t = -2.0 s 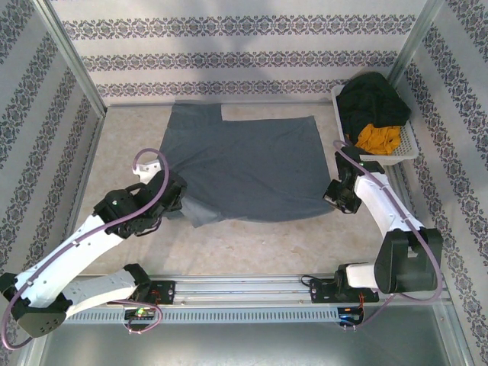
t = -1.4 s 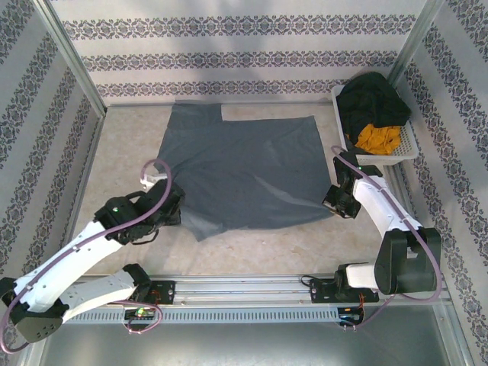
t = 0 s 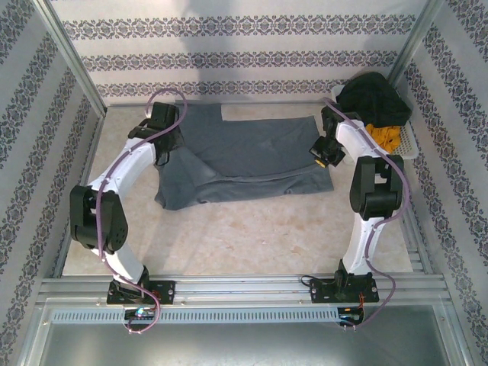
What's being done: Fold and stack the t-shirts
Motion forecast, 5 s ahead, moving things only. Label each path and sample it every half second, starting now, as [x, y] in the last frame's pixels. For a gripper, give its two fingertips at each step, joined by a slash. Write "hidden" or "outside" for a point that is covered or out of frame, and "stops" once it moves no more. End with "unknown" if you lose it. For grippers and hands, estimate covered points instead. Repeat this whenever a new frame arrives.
grey-blue t-shirt: [238, 156] [238, 156] [238, 156] [238, 156] [238, 156] [237, 157] [236, 163] [235, 170] stops
robot's left gripper: [170, 141]/[171, 141] [170, 138]/[177, 136] [143, 196]/[152, 185] [157, 206]/[160, 197] [161, 201]/[161, 201] [153, 199]/[153, 198] [144, 203]/[144, 203] [135, 214]/[141, 203] [184, 194]/[192, 182] [190, 202]/[196, 190] [193, 201]/[197, 193]
robot's right gripper: [322, 164]/[322, 164] [320, 163]/[324, 166] [324, 177]/[334, 185] [325, 180]/[333, 189] [325, 185]/[332, 193] [330, 190]/[330, 190] [333, 202]/[333, 203] [331, 209]/[337, 215] [307, 173]/[317, 181] [294, 169]/[303, 178] [293, 170]/[302, 178]

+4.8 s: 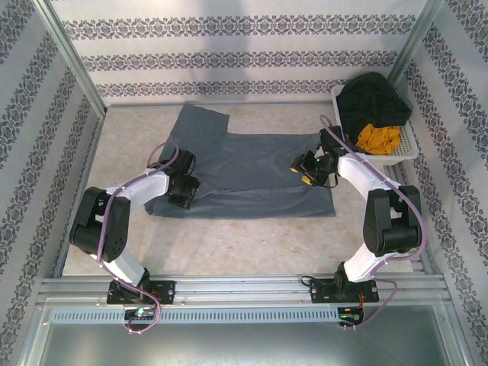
grey-blue t-shirt: [235, 171] [235, 171] [235, 171] [235, 171] [235, 171] [232, 173] [224, 182] [219, 196] stops
robot's left gripper: [191, 203]/[196, 191] [197, 186]/[197, 186] [217, 163]/[217, 163] [209, 168]/[219, 160] [178, 193]/[181, 191] [165, 195]/[167, 193] [153, 212]/[154, 209] [146, 225]/[148, 222] [133, 183]/[139, 174] [150, 139]/[156, 133] [161, 129]/[168, 123]
robot's right gripper: [293, 169]/[303, 178] [294, 170]/[303, 178] [299, 170]/[307, 178] [318, 179]/[323, 186] [321, 183]/[325, 187] [322, 198]/[325, 202] [313, 209]/[317, 214] [310, 226]/[315, 230] [307, 185]/[315, 193] [297, 150]/[305, 155] [299, 152]/[307, 158]

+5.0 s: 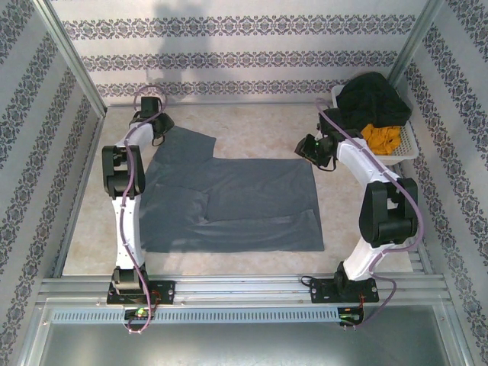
grey-blue t-shirt: [219, 199] [219, 199] [219, 199] [219, 199] [220, 199] [222, 198] [224, 202] [225, 214] [225, 217] stops
robot's left gripper: [161, 129]/[168, 124] [167, 132]/[174, 127] [172, 135]/[172, 135] [172, 137]/[172, 137] [170, 132]/[170, 132] [162, 136]/[162, 135] [145, 149]/[145, 149] [127, 181]/[127, 180] [126, 211]/[126, 210] [127, 229]/[127, 228] [130, 240]/[135, 233]
robot's right gripper: [299, 152]/[307, 158] [301, 152]/[309, 157] [306, 153]/[313, 158] [306, 153]/[312, 157] [307, 159]/[310, 160] [311, 147]/[311, 147] [314, 161]/[315, 161] [320, 178]/[320, 178] [322, 193]/[322, 193] [323, 204]/[323, 205] [321, 206]/[328, 210]

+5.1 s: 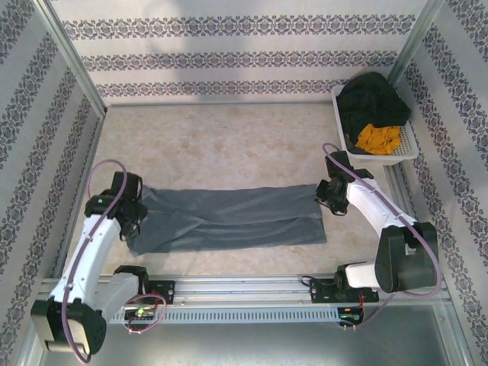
grey-blue t-shirt: [225, 219] [225, 219] [225, 218] [227, 217] [227, 217] [225, 204] [223, 191] stops
robot's left gripper: [130, 226]/[137, 216] [135, 197]/[144, 187] [142, 193]/[142, 193] [133, 194]/[141, 184] [143, 192]/[148, 185] [138, 182]/[138, 182] [137, 169]/[141, 164] [153, 162]/[163, 154] [176, 180]/[186, 176] [184, 186]/[184, 186] [190, 188]/[191, 188]
robot's right gripper: [320, 200]/[328, 205] [310, 191]/[316, 196] [313, 194]/[314, 194] [314, 189]/[315, 189] [314, 189]/[315, 189] [313, 181]/[313, 182] [308, 160]/[308, 160] [296, 143]/[306, 150] [277, 158]/[288, 164] stops

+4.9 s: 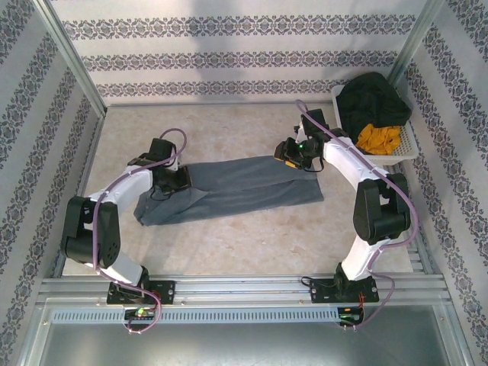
grey-blue t-shirt: [226, 190] [226, 190] [223, 192] [223, 192] [223, 192] [223, 192] [223, 192] [225, 190] [225, 190] [225, 190] [234, 182]
robot's left gripper: [189, 186]/[189, 185] [202, 210]/[205, 209] [193, 212]/[202, 206] [147, 207]/[154, 199] [147, 217]/[155, 210] [151, 215]/[155, 211] [153, 212]/[154, 212] [147, 192]/[147, 192] [143, 192]/[143, 192] [154, 186]/[158, 182] [178, 196]/[181, 193]
robot's right gripper: [277, 157]/[286, 162] [277, 166]/[286, 171] [278, 169]/[287, 174] [276, 167]/[285, 173] [276, 167]/[285, 172] [276, 167]/[284, 172] [275, 164]/[283, 169] [275, 163]/[283, 169] [278, 162]/[285, 168] [296, 166]/[298, 167] [300, 178]/[303, 180]

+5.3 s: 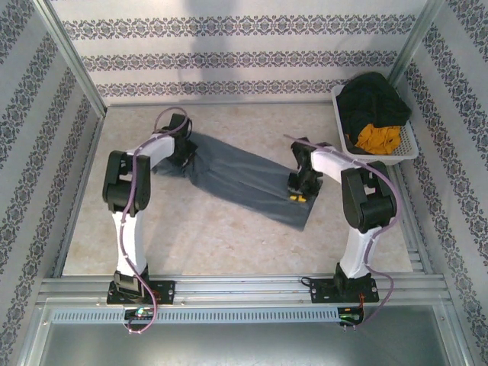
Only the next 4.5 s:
robot's left gripper: [188, 161]/[190, 158] [225, 126]/[228, 123] [209, 141]/[215, 135] [197, 203]/[206, 196] [207, 243]/[217, 236] [214, 251]/[224, 244] [214, 250]/[214, 249] [204, 250]/[213, 244] [215, 253]/[223, 248] [232, 244]/[236, 242]
robot's right gripper: [294, 198]/[299, 200] [247, 228]/[252, 229] [271, 209]/[282, 214] [277, 240]/[287, 242] [277, 242]/[278, 242] [273, 241]/[273, 241] [272, 243]/[272, 243] [272, 246]/[273, 246] stops

